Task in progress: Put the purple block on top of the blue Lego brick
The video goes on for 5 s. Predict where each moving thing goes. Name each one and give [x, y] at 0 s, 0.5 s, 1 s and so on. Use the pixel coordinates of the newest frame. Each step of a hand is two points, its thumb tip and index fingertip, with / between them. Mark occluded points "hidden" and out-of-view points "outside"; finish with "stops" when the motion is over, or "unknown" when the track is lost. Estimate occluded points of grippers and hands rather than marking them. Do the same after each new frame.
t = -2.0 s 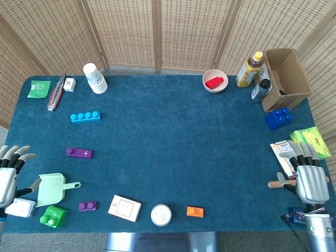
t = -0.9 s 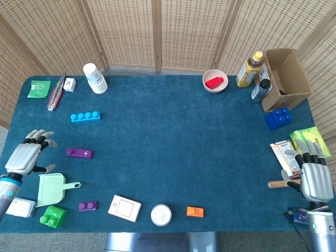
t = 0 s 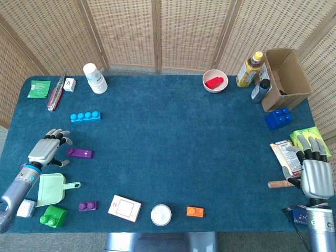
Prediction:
long purple block: [79, 153] [79, 153] [76, 147] [68, 131] [69, 117] [78, 112] [83, 112] stops
left robot hand: [69, 161]/[72, 144] [76, 159]/[77, 147] [73, 152]/[72, 143] [66, 137]/[64, 126] [67, 124]/[64, 114] [76, 118]/[73, 109] [82, 117]/[78, 109] [85, 118]/[82, 110] stops
right robot hand: [284, 167]/[287, 149] [293, 170]/[298, 152] [293, 169]/[296, 152] [291, 169]/[294, 151] [292, 169]/[295, 151] [293, 169]/[298, 151] [294, 169]/[299, 151] stops

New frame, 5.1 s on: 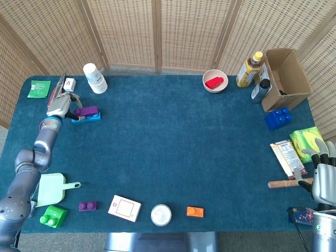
left robot hand: [85, 117]/[81, 109] [83, 117]/[80, 108] [82, 118]/[79, 109] [81, 118]/[78, 110] [79, 119]/[77, 110] [81, 119]/[79, 110] [86, 118]/[83, 109] [91, 117]/[89, 108] [87, 117]/[84, 108] [82, 117]/[79, 108] [83, 119]/[79, 110]
right robot hand: [297, 169]/[302, 151] [295, 168]/[300, 150] [290, 166]/[295, 149] [288, 166]/[292, 148] [289, 166]/[293, 148] [290, 167]/[294, 149] [291, 167]/[296, 149] [294, 167]/[299, 150] stops

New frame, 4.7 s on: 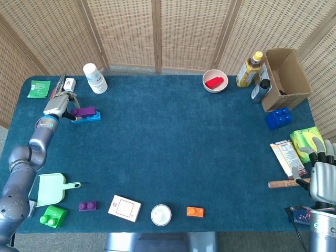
left robot hand: [81, 118]/[78, 109] [83, 119]/[80, 110] [87, 119]/[84, 110] [85, 119]/[83, 110] [85, 119]/[82, 111] [84, 119]/[82, 108] [84, 117]/[83, 99] [85, 117]/[84, 94] [89, 114]/[82, 97] [93, 111]/[85, 97] [96, 112]/[87, 99]
right robot hand: [294, 167]/[299, 149] [295, 167]/[299, 149] [296, 168]/[302, 150] [296, 168]/[302, 150] [297, 169]/[303, 150] [298, 169]/[304, 150] [299, 169]/[304, 150] [299, 170]/[305, 151] [300, 172]/[307, 153] [304, 173]/[311, 154] [307, 174]/[315, 155]

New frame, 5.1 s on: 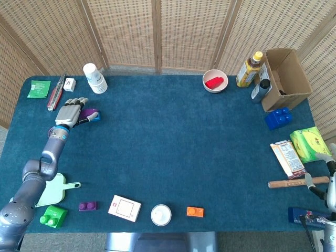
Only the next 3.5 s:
left robot hand: [97, 113]/[88, 99] [97, 115]/[88, 101] [99, 115]/[89, 101] [101, 117]/[91, 102] [103, 117]/[93, 101] [101, 110]/[91, 93] [94, 108]/[86, 89] [85, 111]/[79, 90]

